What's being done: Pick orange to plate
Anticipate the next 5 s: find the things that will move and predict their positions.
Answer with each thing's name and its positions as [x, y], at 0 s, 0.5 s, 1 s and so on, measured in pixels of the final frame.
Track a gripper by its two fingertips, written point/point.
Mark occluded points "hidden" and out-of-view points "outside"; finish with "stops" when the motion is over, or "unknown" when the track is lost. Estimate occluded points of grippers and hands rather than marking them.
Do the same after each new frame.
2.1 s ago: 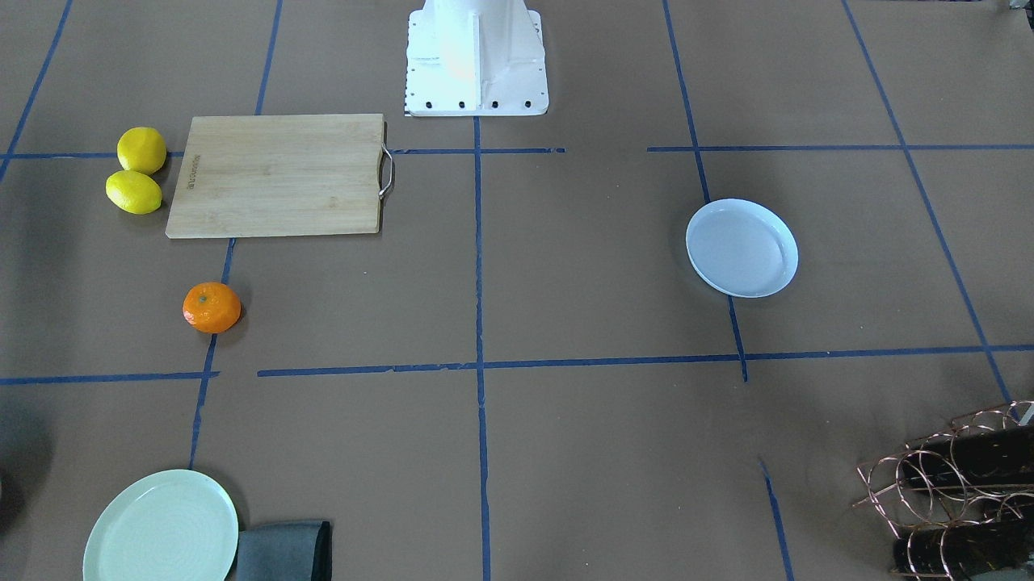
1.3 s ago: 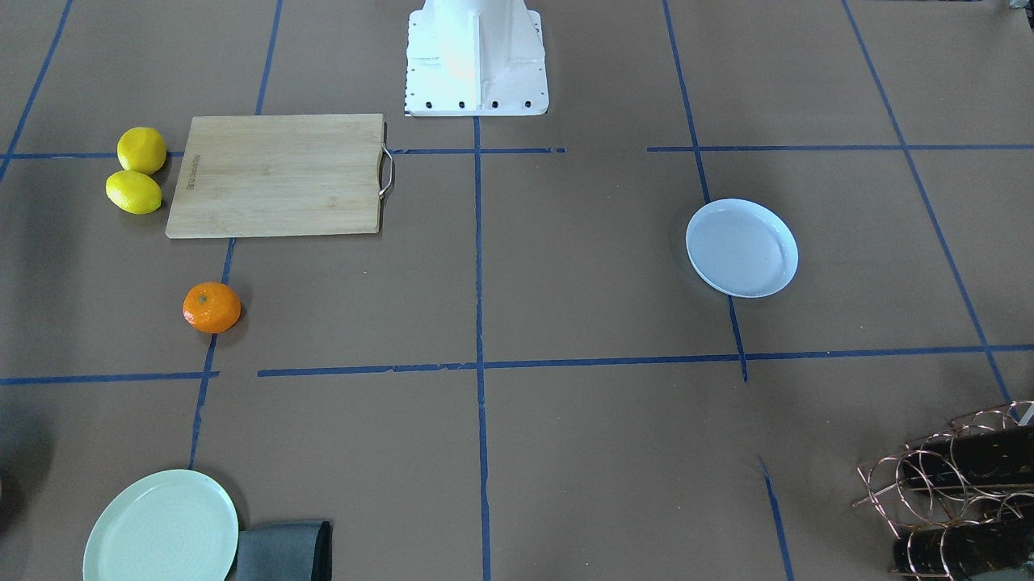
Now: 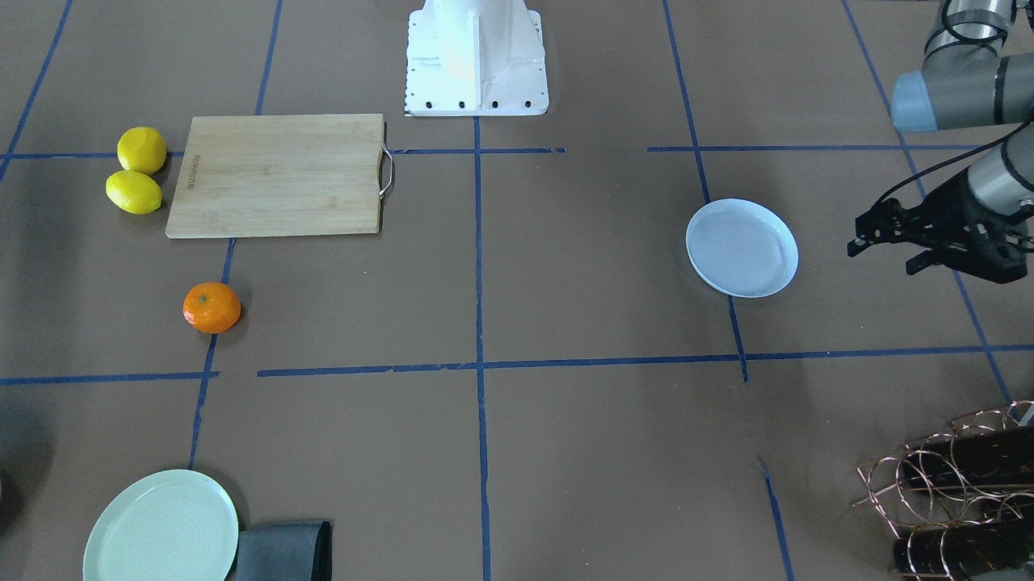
pale blue plate: [742, 247] [742, 247] [742, 247] [742, 247] [704, 253] [618, 266] [532, 279] [485, 285] stops
robot's left gripper: [903, 270]/[848, 253] [830, 276]/[778, 266] [816, 278]/[769, 266] [797, 277]/[771, 270] [780, 275]/[768, 272] [740, 280]/[738, 279] [605, 278]/[603, 277] [525, 272]/[523, 272] [533, 271]/[530, 271] [532, 243]/[499, 241] [540, 235]/[499, 230]
robot's right gripper: outside outside outside outside outside outside outside outside outside [31, 303]/outside [180, 311]/[121, 315]

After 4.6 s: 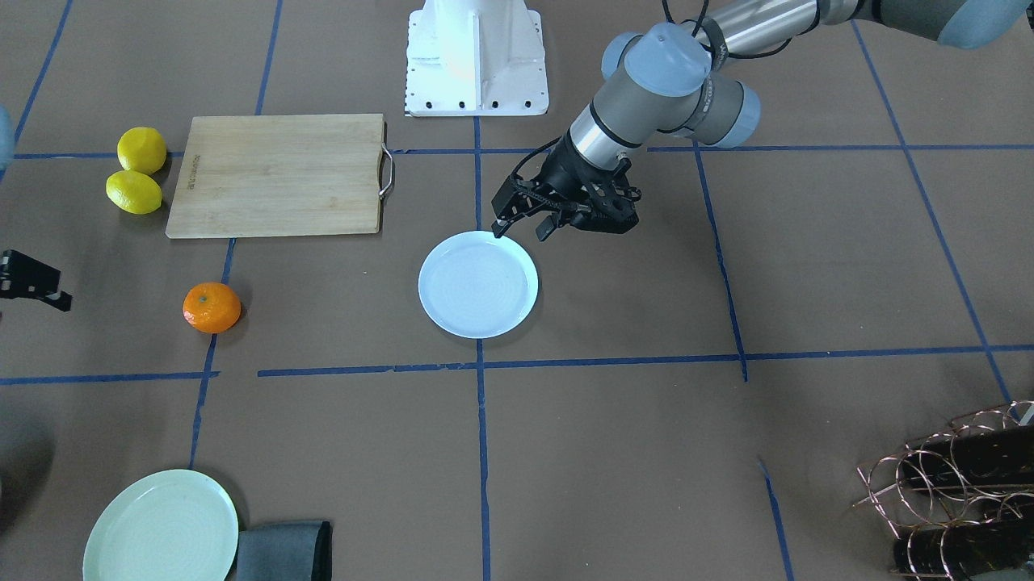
orange: [212, 307] [212, 307] [212, 307] [212, 307] [241, 304] [307, 297] [375, 290] [452, 283] [467, 282] stops
robot's left gripper: [536, 238]/[496, 234] [540, 235]/[499, 230] [542, 236]/[500, 231] [546, 236]/[505, 232] [548, 236]/[506, 232] [548, 232]/[506, 225] [582, 213]/[540, 199] [643, 206]/[606, 188] [649, 208]/[613, 189] stops
robot's right gripper: [67, 306]/[2, 321] [193, 310]/[134, 314] [226, 305]/[168, 310] [244, 303]/[187, 308] [244, 308]/[187, 312] [262, 309]/[216, 313] [406, 293]/[362, 293] [485, 289]/[442, 287] [492, 289]/[450, 287] [495, 291]/[453, 289] [501, 291]/[452, 289]

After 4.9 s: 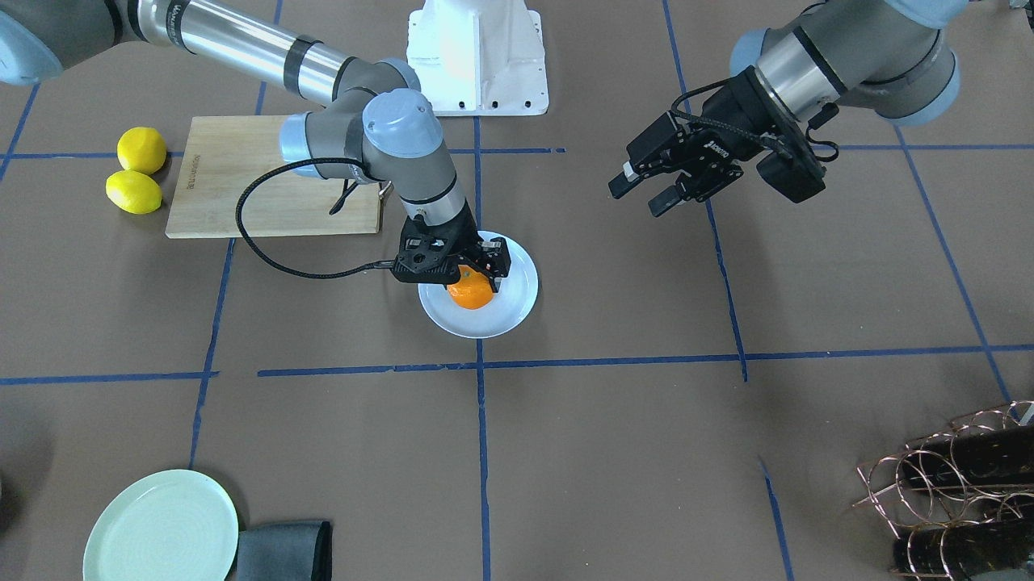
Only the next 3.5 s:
robot's left gripper: [649, 211]/[613, 193] [649, 212]/[613, 194] [653, 218]/[616, 201] [723, 251]/[684, 234] [874, 273]/[827, 255] outside/[985, 263] outside/[1030, 229] outside
robot's right gripper: [498, 292]/[454, 290] [509, 285]/[456, 283] [419, 261]/[365, 262] [143, 282]/[86, 287] outside outside outside outside

